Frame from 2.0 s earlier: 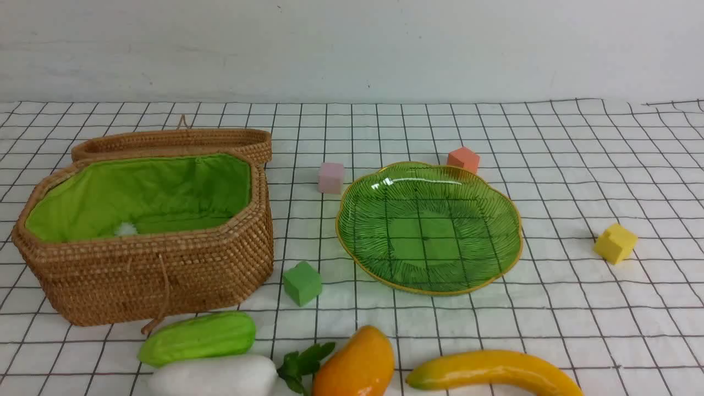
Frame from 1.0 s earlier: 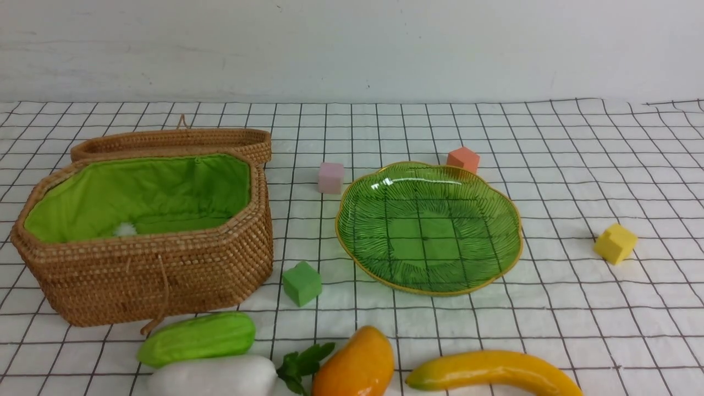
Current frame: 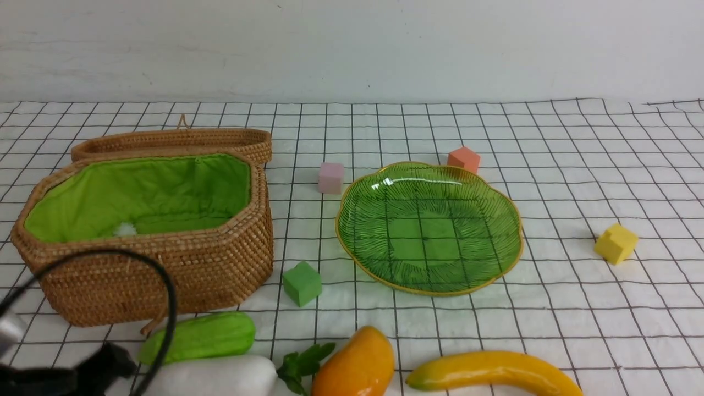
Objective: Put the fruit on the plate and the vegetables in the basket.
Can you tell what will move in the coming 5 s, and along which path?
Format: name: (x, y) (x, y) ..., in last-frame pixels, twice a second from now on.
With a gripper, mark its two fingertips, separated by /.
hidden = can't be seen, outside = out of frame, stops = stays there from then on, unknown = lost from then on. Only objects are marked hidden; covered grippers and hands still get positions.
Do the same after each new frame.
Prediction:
orange carrot: hidden hidden hidden hidden hidden hidden (143, 202) (149, 212) (157, 224) hidden hidden
white radish with leaves: (225, 376) (225, 376) (225, 376) (225, 376) (225, 376) (225, 376) (225, 376) (225, 376) (225, 376) (225, 383) (203, 338)
robot's left gripper: outside outside outside outside outside (55, 284)/(82, 240) (100, 194)/(117, 157) (94, 197)/(138, 164) (192, 332)/(213, 380) (224, 368)/outside (214, 353)/outside

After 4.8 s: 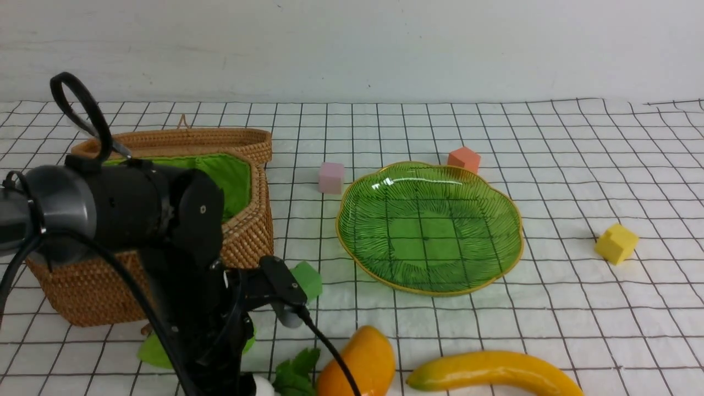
white radish with leaves: (225, 389) (169, 260) (123, 157) hidden (181, 234) stops
green cucumber: (198, 339) (198, 339) (198, 339) (198, 339) (198, 339) (199, 323) (187, 279) (174, 234) (165, 201) stops
robot's left gripper: (221, 387)/outside (120, 192)/(139, 238) (122, 150)/(150, 187) (141, 218)/(174, 266) (196, 302)/(208, 355) (195, 312)/(204, 352) (93, 94)/(118, 136) (120, 154)/(157, 204) outside (41, 384)/(41, 384) outside

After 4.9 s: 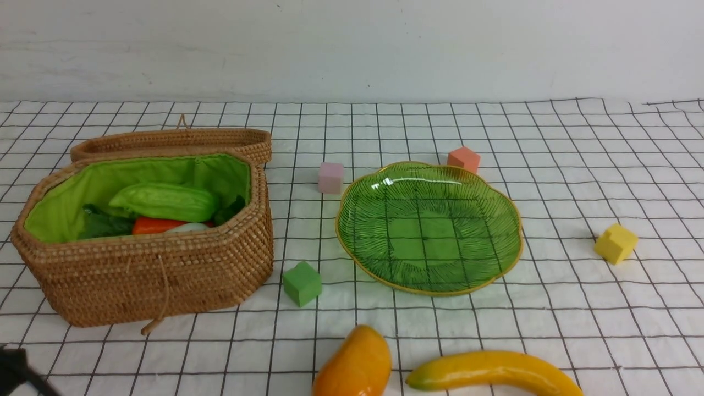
yellow banana: (499, 373) (499, 373) (499, 373) (499, 373) (499, 373) (499, 373) (492, 327) (477, 214) (460, 190) (451, 210) (451, 209)
orange mango: (354, 367) (354, 367) (354, 367) (354, 367) (354, 367) (354, 367) (354, 367) (354, 367) (354, 367) (354, 367) (371, 323)
robot's left gripper: (15, 370)/(15, 370) outside outside outside stops
robot's right gripper: outside outside outside outside outside (594, 363)/(617, 346) outside/(550, 384) (497, 236)/(518, 224) (460, 230)/(496, 227) (447, 233)/(499, 228) (328, 373)/(389, 371)

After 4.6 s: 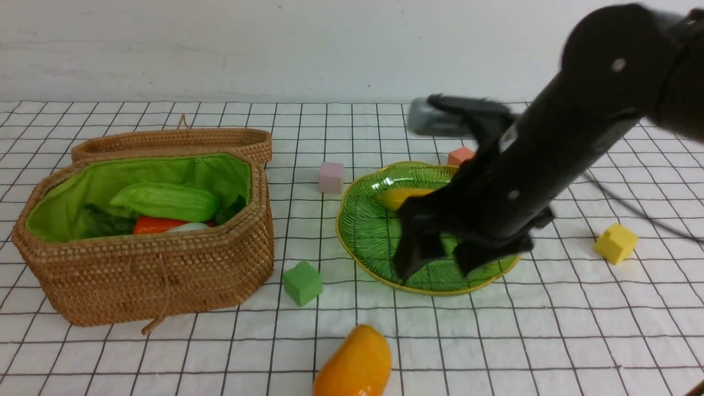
orange mango: (354, 367) (375, 312) (396, 257) (417, 202) (424, 230) (424, 233) (408, 250) (412, 235) (414, 224) stops
dark purple mangosteen: hidden hidden hidden hidden hidden hidden hidden (464, 229) (461, 241) (457, 248) (455, 248)
robot's right gripper: (404, 267)/(460, 261) (337, 393)/(396, 389) (345, 316)/(395, 309) (393, 224)/(433, 219) (441, 210)/(496, 201) outside outside (445, 199)/(492, 198) (442, 216)/(493, 214) (631, 178)/(647, 177) (684, 341)/(684, 341)

